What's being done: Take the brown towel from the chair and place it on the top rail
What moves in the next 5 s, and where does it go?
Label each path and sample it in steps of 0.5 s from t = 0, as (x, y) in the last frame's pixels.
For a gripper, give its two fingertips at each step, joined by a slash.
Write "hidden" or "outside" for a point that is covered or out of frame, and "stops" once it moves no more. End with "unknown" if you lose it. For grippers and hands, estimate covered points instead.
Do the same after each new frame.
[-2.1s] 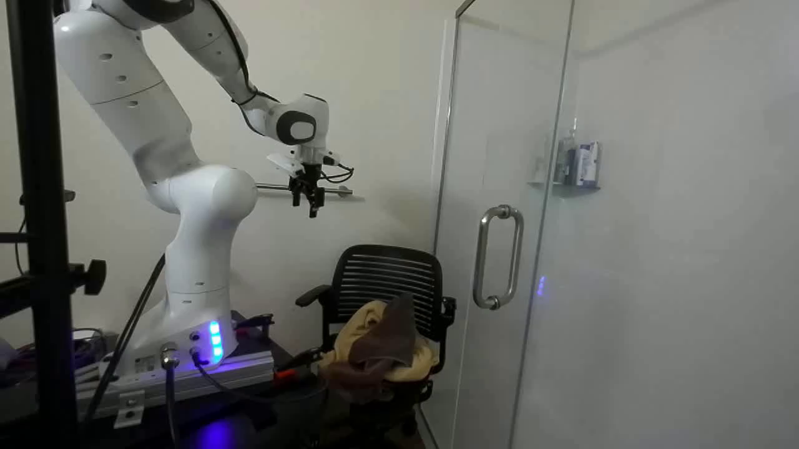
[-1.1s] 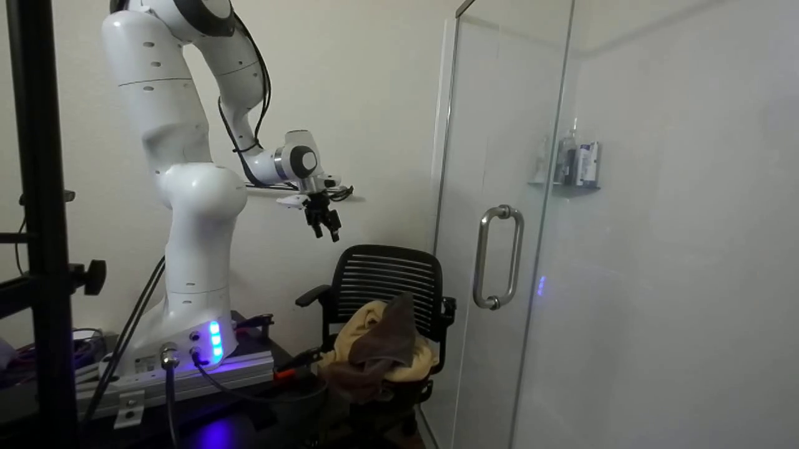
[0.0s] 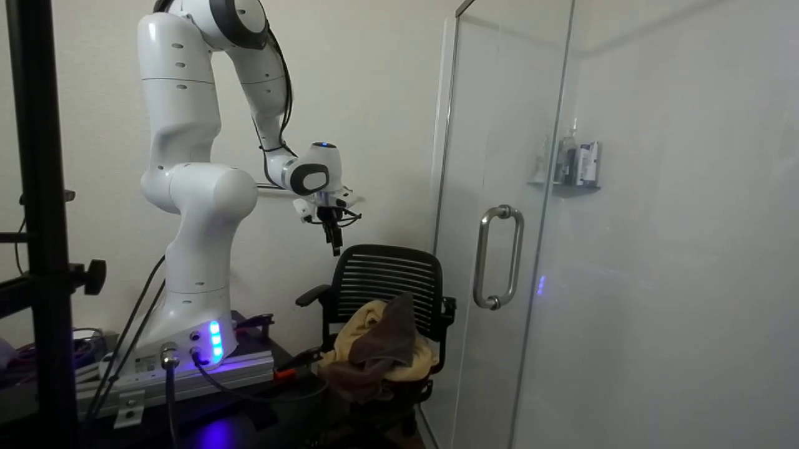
gripper: (337, 253)/(330, 242) (343, 280)/(337, 264) (346, 309)/(341, 288) (349, 311)/(344, 291) (342, 315)/(333, 301) (330, 322)/(318, 313) (345, 331)/(331, 325) (355, 336)/(343, 329) (366, 341)/(353, 338) stops

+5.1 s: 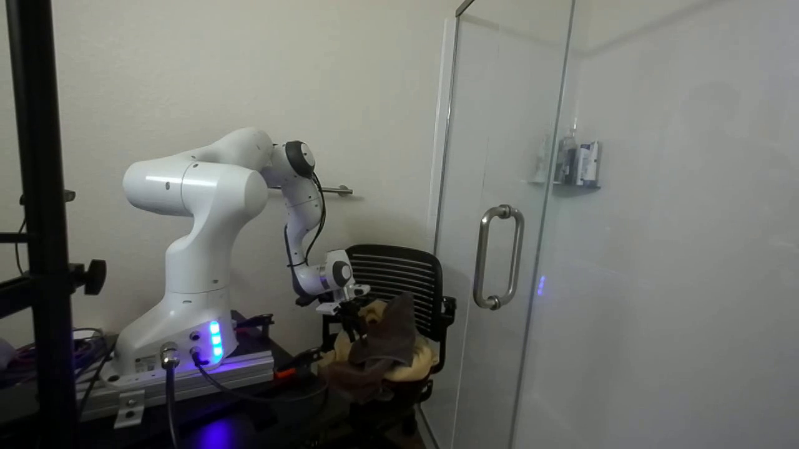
brown towel: (377, 352) (377, 352) (377, 351) (380, 341) (390, 318) (399, 293) (409, 264) (419, 236) (424, 227) (429, 221) (433, 220)
gripper: (364, 342)/(352, 340) (363, 347)/(356, 346) (361, 347)/(361, 347) (373, 316)/(373, 316) (390, 269)/(389, 269) (407, 218)/(406, 218) (416, 175)/(415, 175) (424, 167)/(423, 167) (428, 162)/(428, 163) (431, 161)/(430, 162) (437, 152)/(437, 153)

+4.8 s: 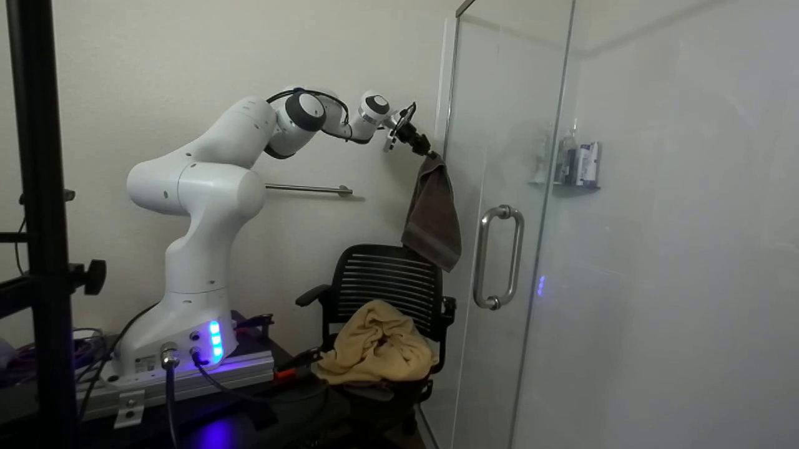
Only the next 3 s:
brown towel: (432, 218) (434, 221) (422, 246) (416, 262) (414, 269) (411, 275) (409, 278)
gripper: (434, 157)/(434, 158) (438, 154)/(438, 155) (421, 194)/(421, 194) (418, 212)/(417, 212) (407, 234)/(405, 235) (412, 228)/(403, 231) (404, 199)/(394, 202)

